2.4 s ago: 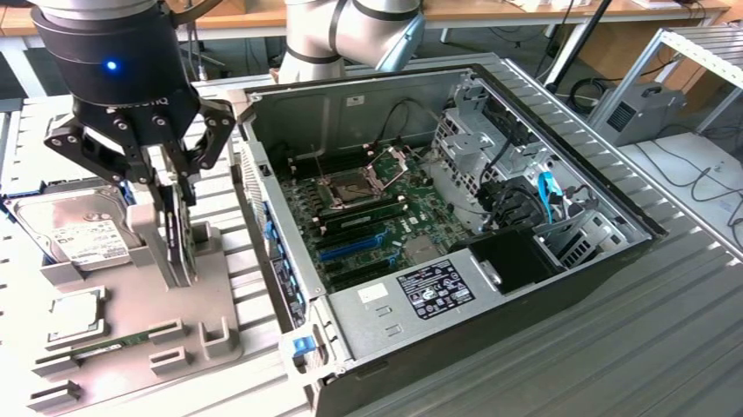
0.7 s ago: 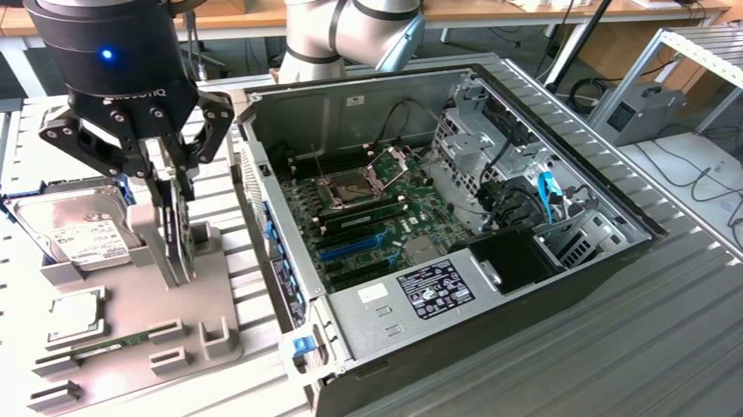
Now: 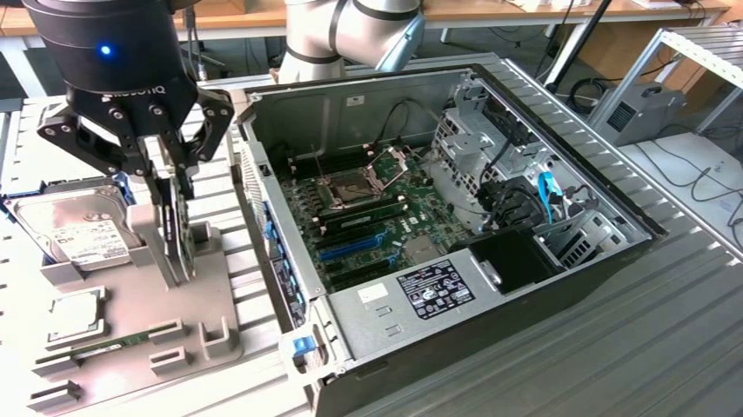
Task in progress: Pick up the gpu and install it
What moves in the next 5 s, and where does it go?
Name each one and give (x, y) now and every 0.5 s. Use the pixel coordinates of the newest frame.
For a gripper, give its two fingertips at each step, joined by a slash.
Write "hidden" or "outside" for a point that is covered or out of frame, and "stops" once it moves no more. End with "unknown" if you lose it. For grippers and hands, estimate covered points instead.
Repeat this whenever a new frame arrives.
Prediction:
graphics card: (174, 217) (174, 215) (173, 213) (173, 212) (172, 210) (172, 209) (172, 207) (171, 205) (170, 203) stops
gripper: (187, 195)/(164, 199) (187, 194)/(164, 198) (186, 192)/(163, 196) (186, 190)/(163, 194) (185, 189)/(162, 193) (185, 187)/(161, 191) (184, 186)/(161, 190) (184, 184)/(160, 188) (183, 182)/(159, 186) stops

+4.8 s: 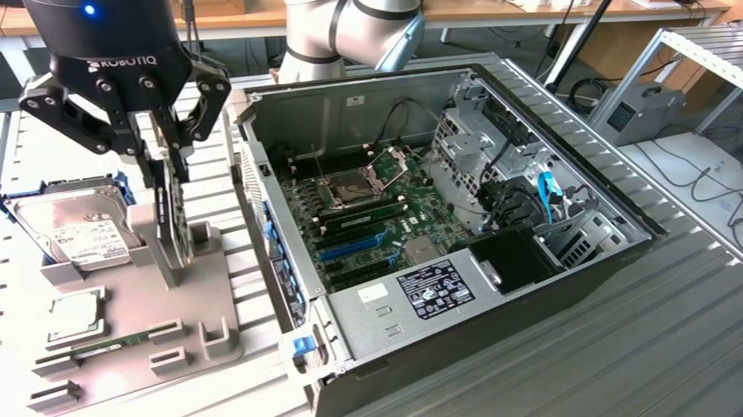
graphics card: (168, 199) (167, 196) (167, 193) (166, 191) (165, 188) (159, 174) (162, 168) (171, 167) (173, 166) stops
gripper: (182, 179)/(158, 183) (181, 177)/(157, 181) (181, 175)/(157, 179) (180, 174)/(156, 178) (179, 170)/(155, 174) (175, 157)/(149, 161) (174, 147)/(148, 151) (185, 146)/(159, 150) (186, 146)/(160, 150) stops

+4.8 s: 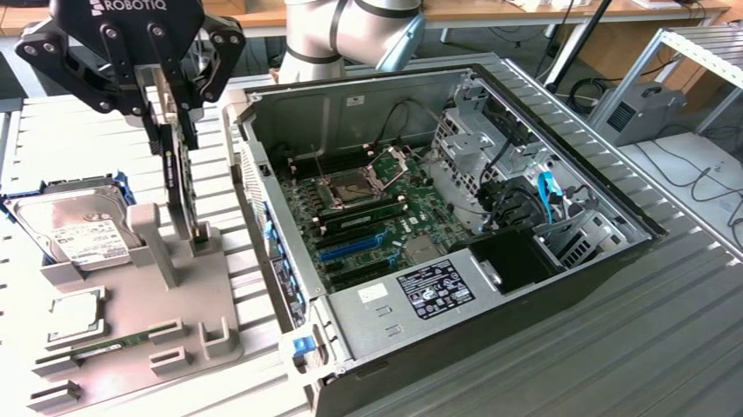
graphics card: (178, 166) (180, 166) (183, 165) (186, 164) (189, 164) (192, 164) (194, 163) (196, 163) (200, 162) (204, 162) (208, 161)
gripper: (190, 146)/(165, 150) (193, 146)/(168, 149) (196, 145)/(170, 149) (199, 145)/(173, 149) (201, 145)/(176, 149) (203, 145)/(178, 148) (205, 145)/(181, 148) (208, 144)/(183, 148) (212, 144)/(187, 148) (216, 144)/(191, 147) (219, 144)/(195, 147)

